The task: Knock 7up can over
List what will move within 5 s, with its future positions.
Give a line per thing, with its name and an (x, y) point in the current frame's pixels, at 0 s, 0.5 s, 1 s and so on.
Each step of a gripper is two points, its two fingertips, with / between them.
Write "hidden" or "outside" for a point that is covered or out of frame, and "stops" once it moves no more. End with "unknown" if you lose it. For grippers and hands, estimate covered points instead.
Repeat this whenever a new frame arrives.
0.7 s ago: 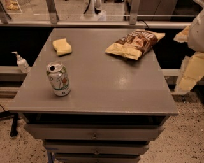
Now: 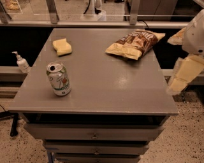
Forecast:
7up can: (59, 79) (59, 79) (59, 79) (59, 79) (59, 79) (59, 79) (59, 79) (60, 78) (64, 77) (70, 73) (82, 67)
robot gripper with yellow fingers: (170, 92)/(168, 41) (141, 91)/(144, 44) (112, 91)/(120, 46) (87, 92)/(99, 50) (69, 97)/(84, 56) (60, 98)/(76, 59) (53, 94)/(66, 65) (51, 88)/(61, 69) (56, 86)/(65, 67) (64, 82)/(71, 64) (77, 77)/(81, 58)

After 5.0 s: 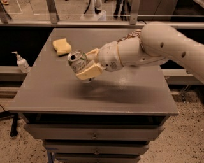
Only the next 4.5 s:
7up can: (82, 67) (99, 63) (114, 62) (124, 65) (129, 67) (131, 68) (131, 69) (129, 70) stops
robot gripper with yellow fingers: (77, 77)/(81, 58) (96, 73)/(96, 54) (113, 72)/(107, 52) (125, 75)/(119, 56) (131, 77)/(124, 58) (134, 77)/(127, 60) (140, 83)/(130, 54) (146, 87)/(133, 47) (152, 85)/(138, 44) (164, 84)/(150, 42)

